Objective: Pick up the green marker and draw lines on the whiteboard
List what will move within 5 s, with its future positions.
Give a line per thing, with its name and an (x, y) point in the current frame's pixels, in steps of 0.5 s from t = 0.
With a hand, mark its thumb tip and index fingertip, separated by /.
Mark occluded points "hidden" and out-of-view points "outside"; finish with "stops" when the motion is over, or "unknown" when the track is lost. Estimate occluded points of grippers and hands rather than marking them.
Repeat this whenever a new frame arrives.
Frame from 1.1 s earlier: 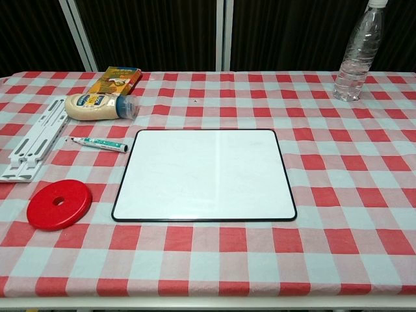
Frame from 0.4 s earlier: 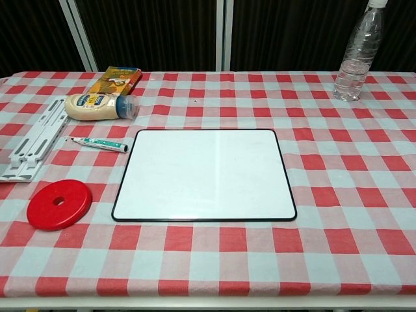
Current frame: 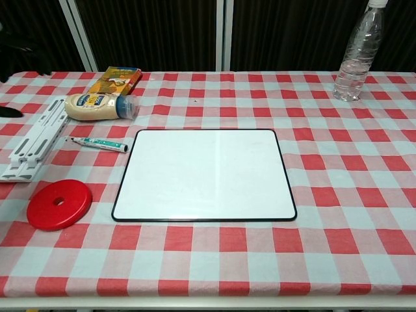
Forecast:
green and white marker: (99, 144) (99, 144) (99, 144) (99, 144) (100, 144) (107, 140) (139, 123) (168, 118) (172, 138) (194, 150) (184, 143)
silver robot hand with black fingers: (22, 115)/(48, 73) (103, 141)/(122, 123) (106, 150)/(120, 135) (108, 151)/(119, 138) (109, 152)/(119, 141) (115, 145)/(123, 135) (144, 124)/(149, 112) (172, 118)/(177, 103) (177, 139)/(184, 125) (202, 152)/(208, 139) (192, 145)/(199, 131)

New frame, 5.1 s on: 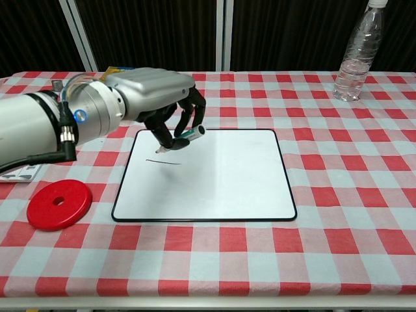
green and white marker: (181, 140) (169, 153) (184, 163) (196, 139) (177, 140) (164, 160) (179, 174) (170, 145) (144, 114) (90, 115) (86, 135)
silver robot hand with black fingers: (188, 142)/(195, 128) (176, 155)/(183, 142) (193, 167)/(200, 155) (203, 143)/(211, 129) (184, 143)/(191, 129) (171, 163)/(179, 150) (188, 179)/(195, 166) (178, 150)/(186, 137) (152, 119)/(160, 106) (99, 122)/(106, 111) (96, 140)/(107, 122)

